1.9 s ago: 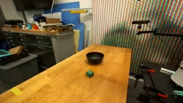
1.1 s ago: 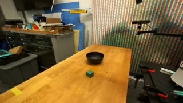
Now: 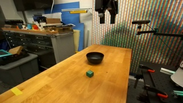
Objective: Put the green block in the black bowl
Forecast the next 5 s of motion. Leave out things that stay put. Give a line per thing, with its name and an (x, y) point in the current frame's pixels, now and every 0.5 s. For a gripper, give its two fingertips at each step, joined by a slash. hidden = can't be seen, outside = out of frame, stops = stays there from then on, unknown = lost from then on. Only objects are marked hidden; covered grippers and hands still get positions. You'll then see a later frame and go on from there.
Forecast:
gripper: (112, 24)/(103, 24) (104, 33)/(94, 35) (100, 41)/(90, 44) (100, 49)/(90, 53) (99, 55)/(89, 60) (98, 59)/(89, 65) (97, 62)/(89, 67) (95, 65)/(87, 70) (95, 67)/(87, 73) (95, 68)/(87, 74) (93, 70)/(88, 74)

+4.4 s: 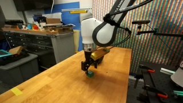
green block: (90, 74) (90, 74) (91, 73) (91, 72) (89, 65) (89, 55) (89, 47) (92, 47) (96, 51) (97, 55) (96, 57)
gripper: (95, 68)/(87, 74) (94, 70)/(88, 74) (92, 71)/(88, 74) (92, 70)/(88, 73) (90, 63)/(86, 65) (90, 54)/(86, 55) (91, 46)/(87, 46) (94, 45)/(90, 46) (97, 50)/(94, 51) (98, 54)/(95, 55) (98, 56)/(95, 57)

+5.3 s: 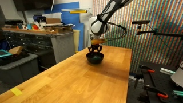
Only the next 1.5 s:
gripper: (98, 55)/(93, 56) (97, 52)/(89, 53) (96, 41)/(88, 43) (94, 32)/(88, 33)

